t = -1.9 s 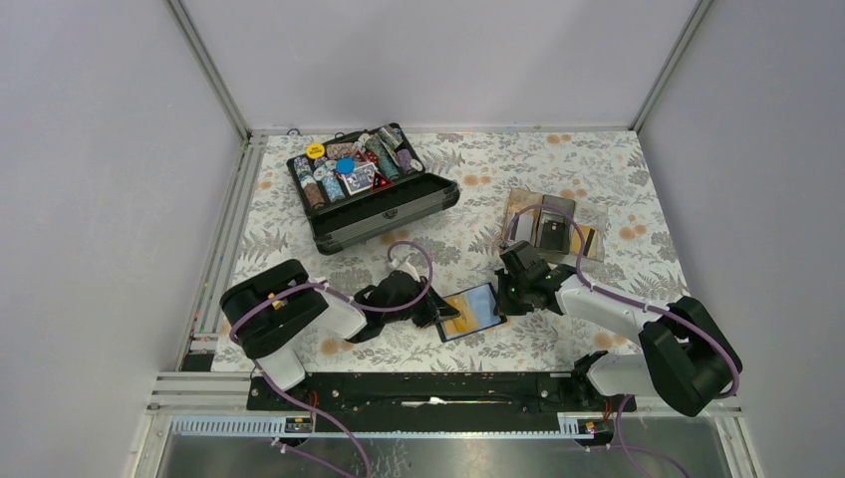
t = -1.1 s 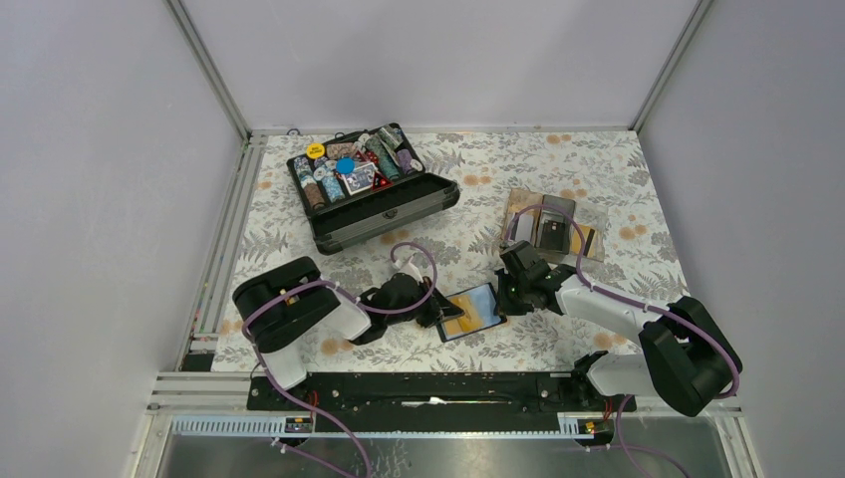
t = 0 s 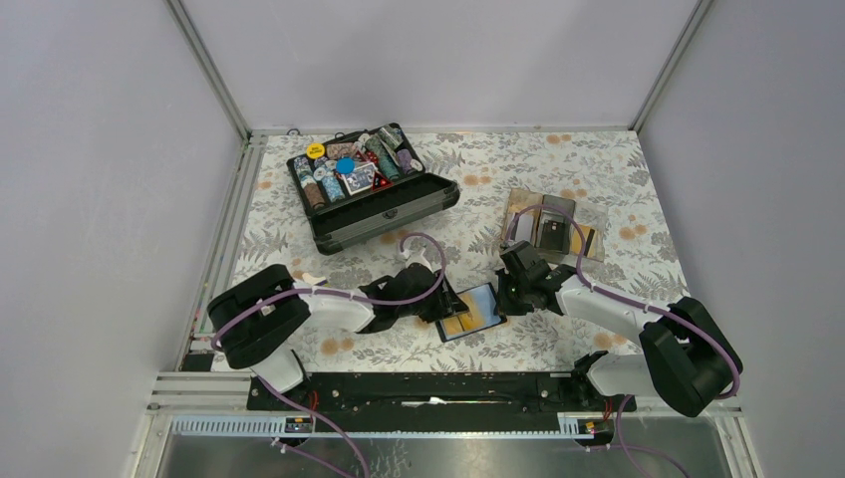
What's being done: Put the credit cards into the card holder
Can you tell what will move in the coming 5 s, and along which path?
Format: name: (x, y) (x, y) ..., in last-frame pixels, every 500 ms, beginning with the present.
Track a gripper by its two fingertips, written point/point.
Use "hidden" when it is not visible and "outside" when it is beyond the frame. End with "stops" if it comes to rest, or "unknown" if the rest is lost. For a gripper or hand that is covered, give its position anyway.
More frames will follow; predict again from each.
gold credit card: (465, 313) (475, 310) (478, 309) (482, 308) (486, 308) (484, 310) (482, 310) (476, 306) (470, 303) stops
robot's left gripper: (457, 312)/(466, 308) (466, 310)/(474, 308) (462, 312)/(473, 309) (469, 313)/(478, 310) (477, 312)/(485, 310) (471, 312)/(484, 308) (437, 316)/(458, 310) (433, 325)/(453, 316) (432, 321)/(442, 317) (426, 317)/(426, 317) (422, 317)/(422, 317)
robot's right gripper: (496, 312)/(496, 312) (496, 312)/(496, 312) (496, 312)/(496, 312) (496, 312)/(496, 312) (496, 309)/(507, 309) (498, 307)/(518, 308) (491, 313)/(511, 313) (496, 316)/(500, 316) (493, 314)/(493, 314) (488, 313)/(488, 313) (478, 310)/(490, 311)

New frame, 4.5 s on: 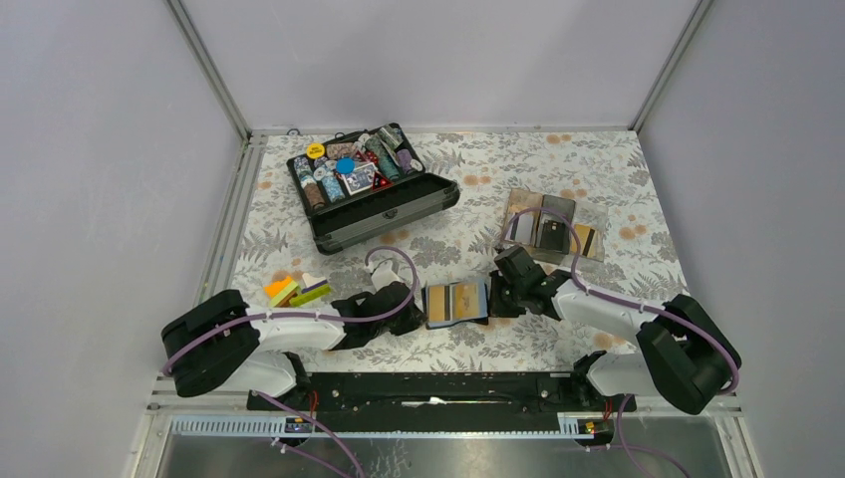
black card holder: (457, 304) (457, 306) (457, 306) (457, 306) (457, 306) (457, 306) (457, 306) (457, 306) (451, 304) (439, 307) (432, 309)
robot's left gripper: (425, 317)/(426, 317) (422, 317)/(422, 317) (422, 317)/(422, 317) (422, 315)/(424, 314) (407, 311)/(431, 305) (418, 307)/(442, 303) (420, 308)/(441, 304) (421, 308)/(441, 304) (417, 306)/(440, 302) (393, 306)/(418, 302) (371, 310)/(395, 301)
robot's right gripper: (487, 313)/(488, 313) (477, 310)/(490, 312) (471, 311)/(487, 313) (456, 311)/(468, 311) (448, 313)/(461, 313) (459, 311)/(476, 311) (486, 289)/(511, 288) (495, 297)/(508, 296) (490, 293)/(491, 293) (457, 283)/(458, 283) (411, 312)/(412, 312)

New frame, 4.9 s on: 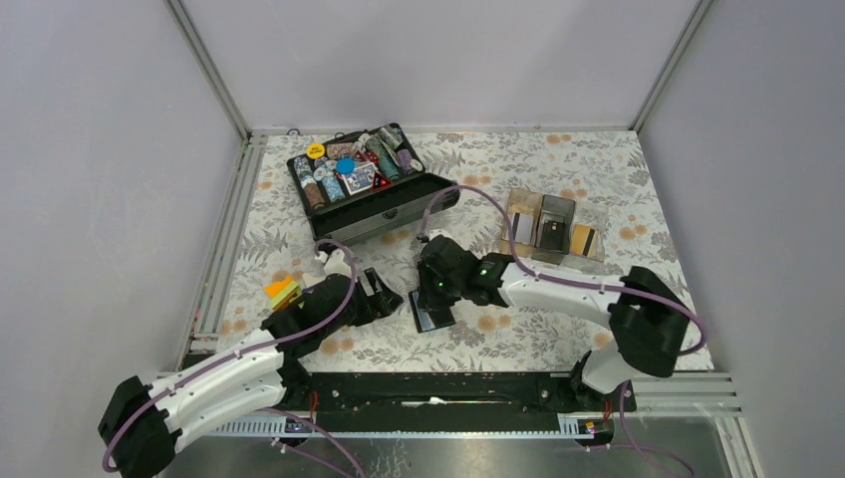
black card holder: (432, 309) (431, 310) (430, 311) (430, 309) (425, 306) (420, 304) (419, 304) (418, 302) (418, 298) (425, 291) (438, 282)
robot's left gripper: (376, 306)/(400, 298) (366, 316)/(391, 306) (368, 316)/(396, 306) (380, 315)/(407, 307) (391, 312)/(420, 304) (383, 300)/(411, 291) (384, 307)/(415, 301) (397, 304)/(410, 302) (404, 299)/(411, 298) (391, 303)/(419, 302) (410, 299)/(444, 308)
robot's right gripper: (420, 304)/(421, 304) (395, 318)/(409, 314) (414, 292)/(437, 285) (448, 304)/(465, 301) (437, 307)/(450, 306) (432, 306)/(444, 306) (431, 305)/(443, 306) (424, 300)/(435, 303) (421, 294)/(429, 297) (431, 294)/(431, 294) (450, 284)/(450, 284)

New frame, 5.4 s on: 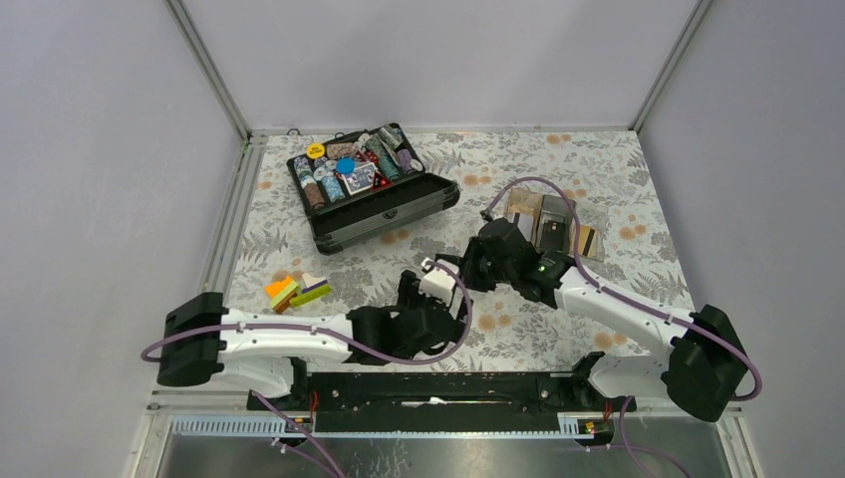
robot's left gripper: (425, 293)/(463, 310) (441, 293)/(443, 294) (423, 294)/(427, 295) (432, 287)/(434, 287) (438, 291)/(439, 292) (437, 293)/(456, 300) (443, 297)/(455, 303) (454, 300)/(455, 300) (443, 295)/(446, 295) stops
robot's right gripper: (450, 280)/(450, 280) (446, 275)/(454, 278) (466, 250)/(494, 260) (455, 271)/(470, 264) (454, 270)/(458, 260) (449, 260)/(450, 259) (446, 274)/(447, 273) (446, 281)/(451, 278) (445, 265)/(465, 265) (427, 274)/(448, 274) (425, 271)/(445, 272)

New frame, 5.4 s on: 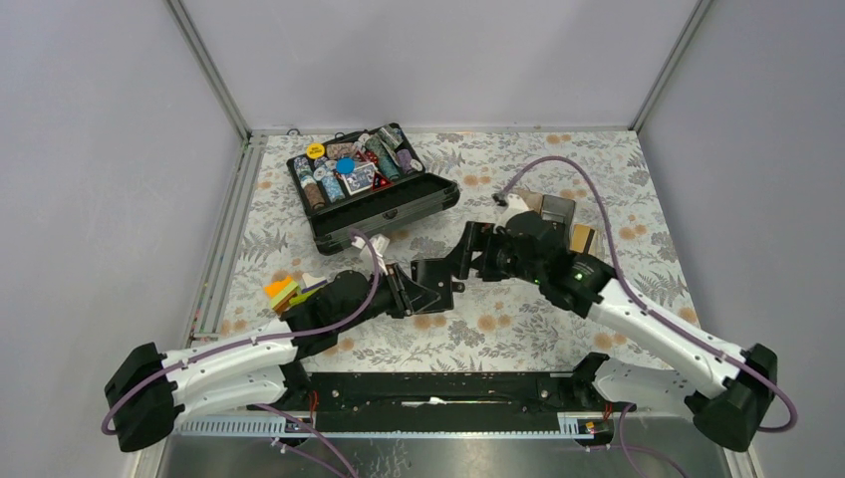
robot's right gripper: (443, 262)/(470, 262) (459, 285)/(470, 284) (452, 283)/(457, 282) (451, 282)/(453, 282) (453, 283)/(453, 283) (451, 286)/(451, 286) (443, 288)/(443, 288) (438, 287)/(438, 287) (444, 289)/(455, 286) (444, 294)/(451, 293) (446, 295)/(449, 294)

